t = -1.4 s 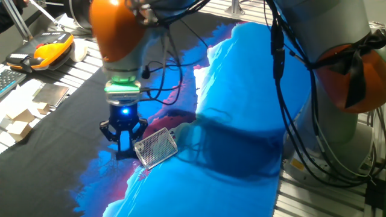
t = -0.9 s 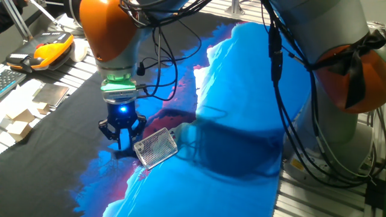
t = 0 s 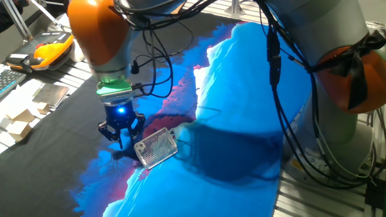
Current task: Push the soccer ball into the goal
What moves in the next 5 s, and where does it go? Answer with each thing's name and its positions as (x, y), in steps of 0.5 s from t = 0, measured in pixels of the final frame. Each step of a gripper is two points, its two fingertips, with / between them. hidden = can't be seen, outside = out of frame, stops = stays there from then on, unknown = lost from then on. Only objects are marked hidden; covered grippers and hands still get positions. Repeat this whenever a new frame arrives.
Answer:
small black and white soccer ball: (140, 146) (141, 146) (142, 147) (143, 148) (144, 148) (144, 148) (144, 148) (144, 149) (145, 151) (145, 153) (146, 154)
gripper: (122, 146)/(131, 144) (123, 146)/(132, 144) (125, 146)/(134, 143) (126, 147)/(135, 143) (129, 146)/(137, 142) (131, 146)/(139, 142) (133, 145)/(141, 141) (135, 146)/(143, 141) (138, 148)/(145, 142) (136, 140)/(143, 135) (140, 129)/(140, 129)

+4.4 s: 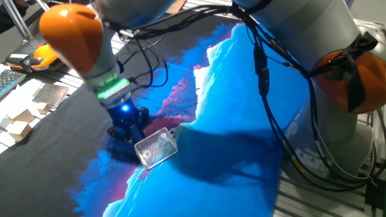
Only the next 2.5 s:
gripper: (136, 143)/(144, 138) (140, 130)/(140, 130) (138, 119)/(138, 119) (144, 106)/(144, 106) (151, 102)/(151, 102) (158, 100)/(158, 100)

